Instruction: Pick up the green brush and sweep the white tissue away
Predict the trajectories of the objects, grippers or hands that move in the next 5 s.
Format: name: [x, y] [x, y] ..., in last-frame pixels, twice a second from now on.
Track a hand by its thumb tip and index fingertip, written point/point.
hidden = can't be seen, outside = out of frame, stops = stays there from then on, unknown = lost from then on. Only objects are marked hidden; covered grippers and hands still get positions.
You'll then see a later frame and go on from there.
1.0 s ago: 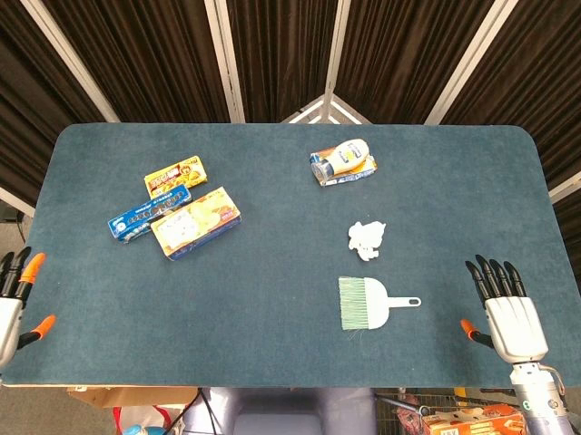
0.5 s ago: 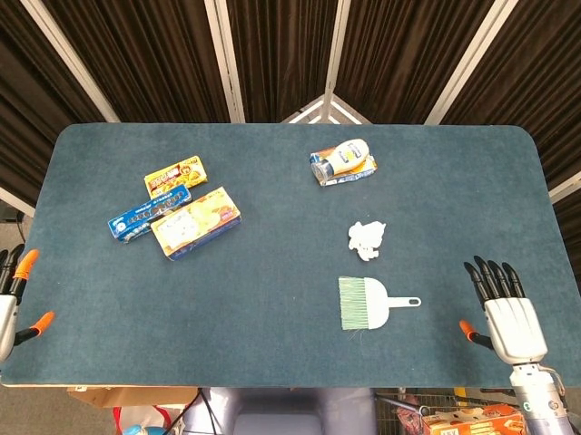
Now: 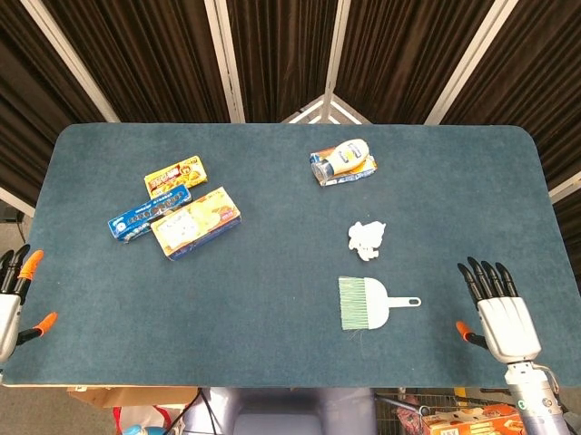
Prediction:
green hand brush: [373, 303] [373, 303] [373, 303] [373, 303] [373, 303] [373, 303] [371, 301] [366, 292] [362, 275] [363, 255] [391, 222]
left robot hand: [55, 314]/[41, 252] [58, 313]/[45, 251] [60, 313]/[48, 251] [61, 313]/[49, 251] [61, 313]/[51, 252] [62, 314]/[52, 252] stops
right robot hand: [458, 323]/[459, 265] [447, 322]/[443, 265] [425, 315]/[419, 275] [411, 313]/[406, 284] [404, 312]/[401, 288] [399, 309]/[397, 290] [399, 304]/[396, 289] [396, 293]/[392, 279] [392, 274]/[388, 259] [391, 253]/[388, 238] [417, 224]/[415, 207]

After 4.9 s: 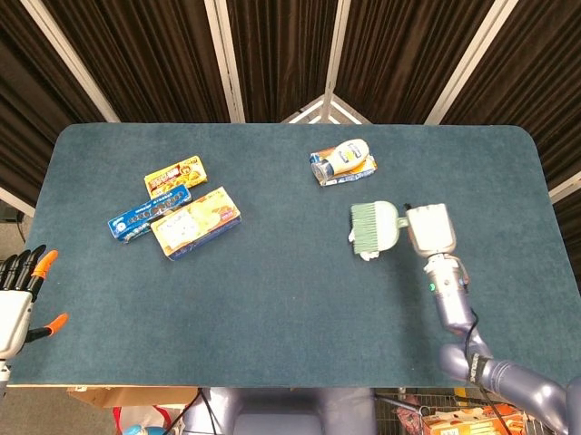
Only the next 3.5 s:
green hand brush: [383, 226] [440, 198] [389, 224] [386, 232] [443, 208] [454, 208] [401, 256] [360, 292]
large crumpled white tissue: [366, 241] [397, 236] hidden [397, 236] [429, 225] stops
small crumpled white tissue: hidden [374, 207] [374, 207] [374, 207] [397, 187] stops
right robot hand: [409, 227]/[408, 211] [468, 198]/[466, 179] [412, 222]/[409, 203] [405, 228]/[401, 210] [459, 208]/[458, 189] [477, 206]/[475, 187] [428, 252]/[423, 233] [389, 286]/[382, 268]

